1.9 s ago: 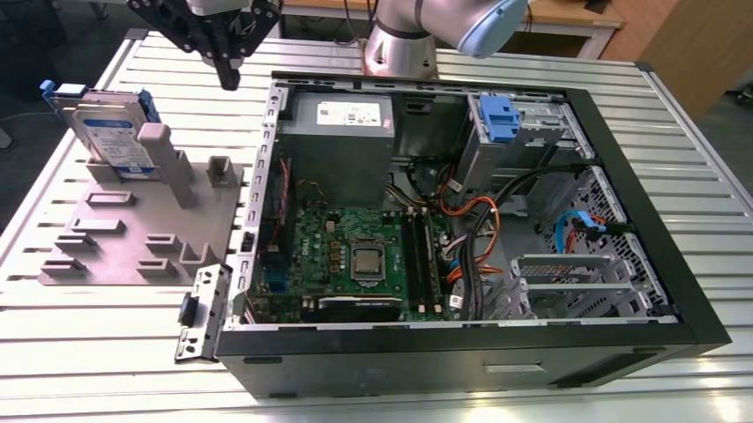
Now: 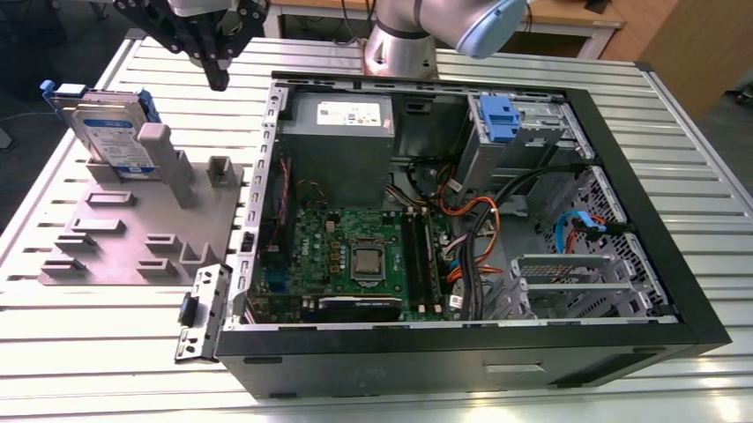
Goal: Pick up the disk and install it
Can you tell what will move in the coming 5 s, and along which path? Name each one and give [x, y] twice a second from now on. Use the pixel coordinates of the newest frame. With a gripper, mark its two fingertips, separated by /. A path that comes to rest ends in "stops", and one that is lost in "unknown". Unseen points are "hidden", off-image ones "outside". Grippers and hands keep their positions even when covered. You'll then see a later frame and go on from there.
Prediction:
gripper: [226, 89]/[225, 89] [222, 89]/[222, 89] [211, 89]/[210, 89] [202, 89]/[201, 89] [201, 89]/[200, 89] [200, 89]/[200, 89] [199, 89]/[199, 89] [195, 87]/[194, 87] [183, 85]/[182, 85] [164, 84]/[164, 84] [153, 85]/[152, 84]

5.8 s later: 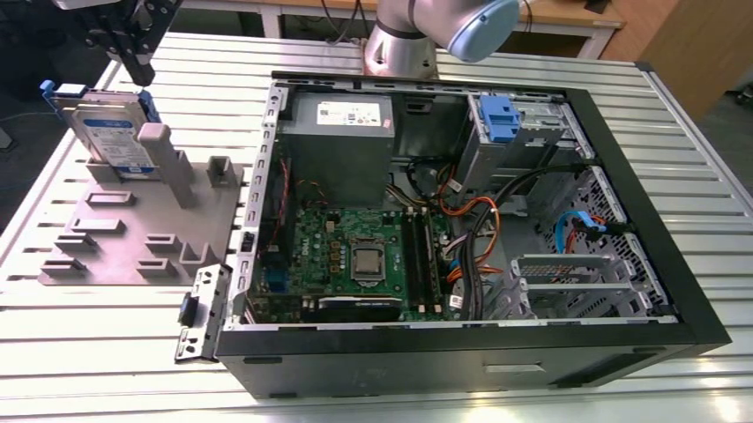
gripper: [151, 85]/[151, 85] [151, 85]/[151, 85] [148, 85]/[147, 85] [141, 85]/[140, 85] [124, 84]/[123, 84] [107, 83]/[107, 83] [95, 81]/[95, 81] [80, 80]/[80, 80] [71, 79]/[71, 79] [66, 78]/[66, 78] [64, 78]/[64, 78]

